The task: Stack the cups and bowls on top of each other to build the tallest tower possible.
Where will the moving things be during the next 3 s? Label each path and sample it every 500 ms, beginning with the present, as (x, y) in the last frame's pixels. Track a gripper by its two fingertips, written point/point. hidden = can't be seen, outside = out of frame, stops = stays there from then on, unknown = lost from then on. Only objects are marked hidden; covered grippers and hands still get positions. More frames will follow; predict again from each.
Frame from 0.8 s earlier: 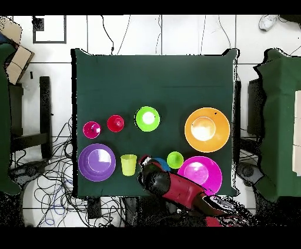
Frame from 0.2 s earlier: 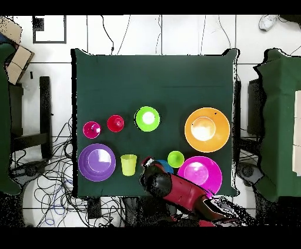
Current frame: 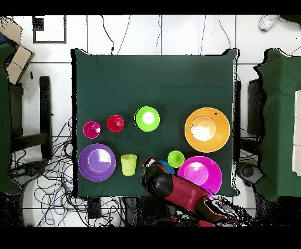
blue bowl: (162, 173) (163, 174) (162, 174) (160, 175) (159, 174) (157, 173) (154, 173)
gripper: (156, 163)/(156, 163) (158, 164)/(158, 164) (155, 166)/(155, 166) (152, 166)/(152, 166) (151, 165)/(151, 165) (148, 165)/(148, 165) (146, 166)/(146, 166)

